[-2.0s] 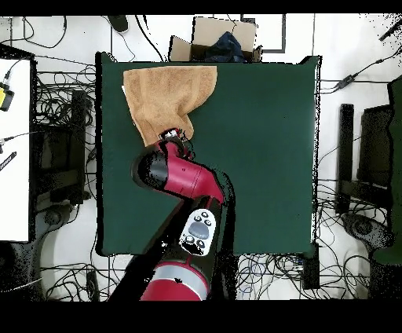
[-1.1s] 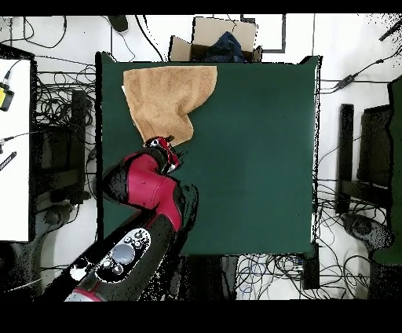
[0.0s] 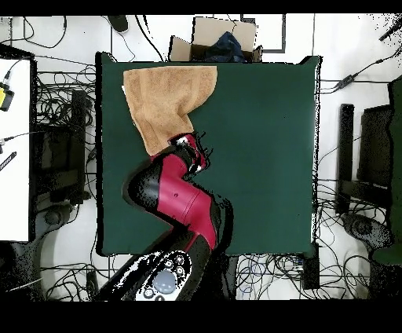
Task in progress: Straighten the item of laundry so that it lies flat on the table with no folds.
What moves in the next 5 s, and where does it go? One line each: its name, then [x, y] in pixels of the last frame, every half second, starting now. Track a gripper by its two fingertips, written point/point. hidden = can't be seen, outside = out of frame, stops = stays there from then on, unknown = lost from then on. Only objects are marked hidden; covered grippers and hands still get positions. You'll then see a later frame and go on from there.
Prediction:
gripper: [202, 132]/[208, 145] [202, 130]/[207, 142] [193, 127]/[198, 139] [176, 117]/[180, 130] [150, 99]/[156, 111] [153, 84]/[158, 97] [173, 76]/[177, 89] [187, 66]/[191, 78] [193, 66]/[197, 78] [199, 72]/[203, 83] [211, 86]/[216, 96]

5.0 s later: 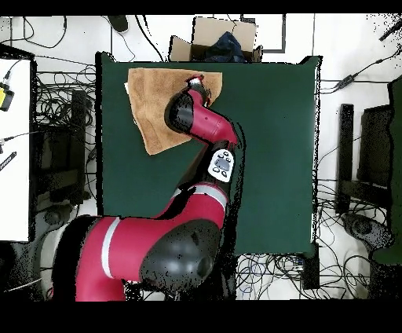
tan towel: [170, 106] [180, 109] [183, 110] [183, 110] [183, 109] [181, 108] [177, 102] [167, 94] [165, 93] [167, 95] [168, 96]
gripper: [205, 78]/[209, 88] [219, 95]/[224, 105] [223, 107]/[228, 117] [221, 117]/[226, 127] [217, 117]/[223, 127] [211, 108]/[216, 118] [198, 88]/[202, 99] [180, 72]/[185, 83] [178, 68]/[182, 80] [174, 85]/[179, 97] [162, 95]/[168, 108]

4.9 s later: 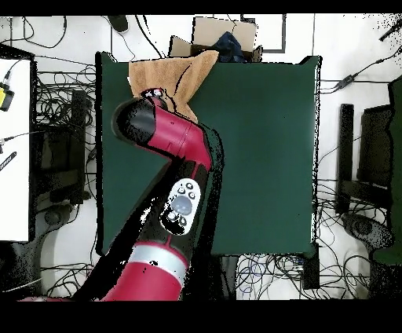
gripper: [163, 96]/[169, 109] [164, 87]/[170, 101] [179, 81]/[185, 95] [194, 83]/[200, 96] [194, 83]/[199, 95] [177, 86]/[182, 97] [164, 87]/[169, 99] [168, 87]/[172, 99] [171, 91]/[175, 103] [176, 101]/[176, 103] [176, 102]/[176, 103]

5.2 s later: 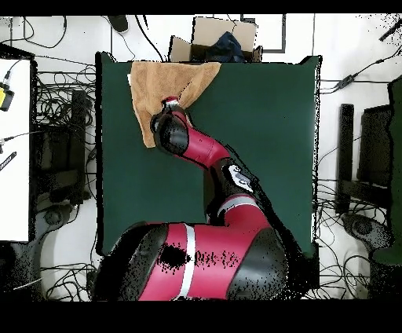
tan towel: [167, 97] [168, 103] [172, 112] [176, 121] [179, 128] [180, 133] [181, 138] [182, 145] [183, 151] [184, 154] [185, 158]
gripper: [176, 103]/[176, 104] [177, 111]/[178, 111] [181, 120]/[181, 120] [185, 130]/[185, 130] [189, 137]/[189, 137] [188, 141]/[189, 141] [189, 148]/[190, 148] [190, 154]/[190, 154] [191, 160]/[191, 160] [191, 162]/[192, 164] [190, 164]/[195, 174]

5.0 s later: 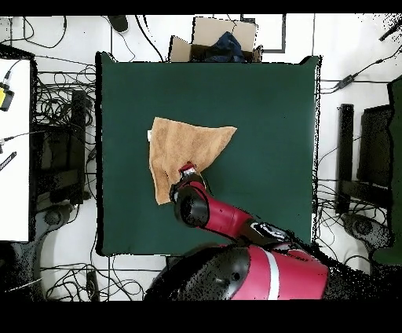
tan towel: [185, 158] [185, 161] [184, 161] [184, 161] [184, 161] [184, 161] [184, 161] [184, 161] [185, 161] [186, 159] [191, 146]
gripper: [190, 164]/[195, 173] [189, 168]/[194, 177] [184, 171]/[189, 181] [178, 171]/[184, 181] [176, 169]/[182, 180] [184, 151]/[190, 162] [193, 131]/[199, 142] [196, 122]/[201, 133] [199, 121]/[203, 131] [199, 116]/[204, 126] [202, 103]/[207, 113]

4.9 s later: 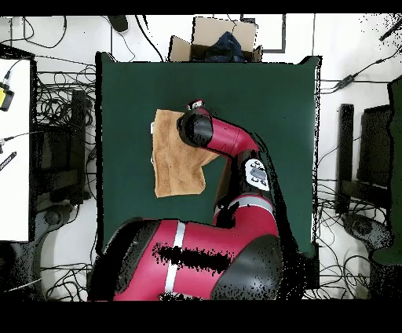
tan towel: [189, 151] [198, 128] [199, 124] stops
gripper: [201, 105]/[206, 116] [208, 77]/[213, 88] [212, 71]/[217, 82] [205, 101]/[211, 112] [205, 112]/[211, 125] [211, 106]/[217, 119] [211, 100]/[216, 112] [198, 110]/[203, 122] [186, 130]/[191, 141] [182, 138]/[186, 149] [184, 139]/[188, 149]

